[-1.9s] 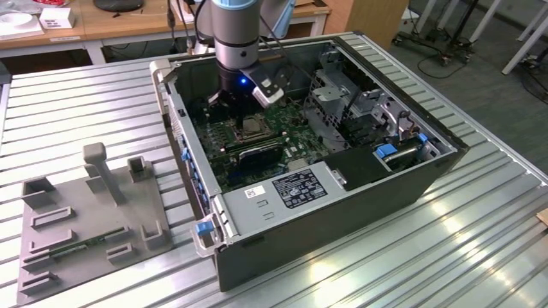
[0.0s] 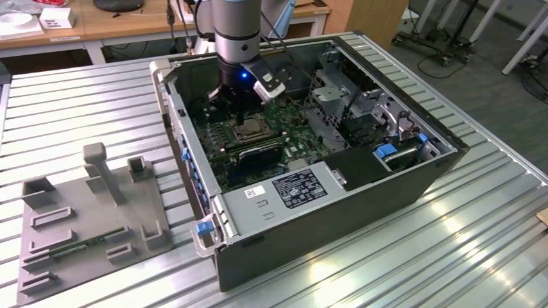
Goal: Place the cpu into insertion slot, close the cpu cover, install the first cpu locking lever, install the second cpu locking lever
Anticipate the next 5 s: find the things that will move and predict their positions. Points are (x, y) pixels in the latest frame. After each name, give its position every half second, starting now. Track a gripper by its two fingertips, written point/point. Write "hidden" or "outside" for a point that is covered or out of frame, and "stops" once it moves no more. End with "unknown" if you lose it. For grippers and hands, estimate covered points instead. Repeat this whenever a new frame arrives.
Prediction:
gripper: (242, 125)/(242, 125) (245, 124)/(245, 124) (248, 123)/(248, 123) (252, 122)/(252, 122) stops

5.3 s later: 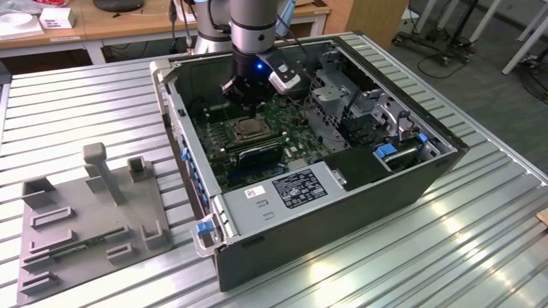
gripper: (253, 117)/(253, 117) (253, 116)/(253, 117) (253, 116)/(253, 117) (252, 117)/(251, 117) (247, 118)/(247, 118) (243, 119)/(243, 119) (243, 119)/(242, 119) (243, 118)/(242, 118) (243, 115)/(242, 116) stops

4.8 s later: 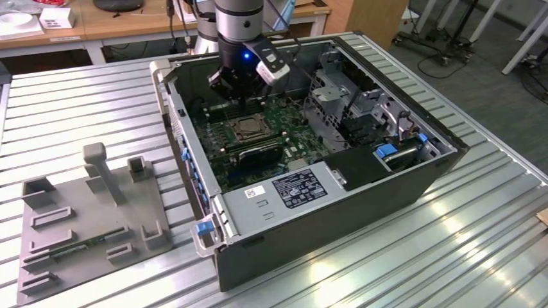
gripper: (243, 113)/(242, 113) (242, 113)/(241, 113) (237, 115)/(237, 115) (235, 115)/(235, 115) (235, 115)/(235, 115) (235, 114)/(235, 114) (233, 110)/(233, 110) (232, 109)/(232, 109) (228, 110)/(228, 110) (225, 111)/(224, 111) (223, 112)/(223, 112)

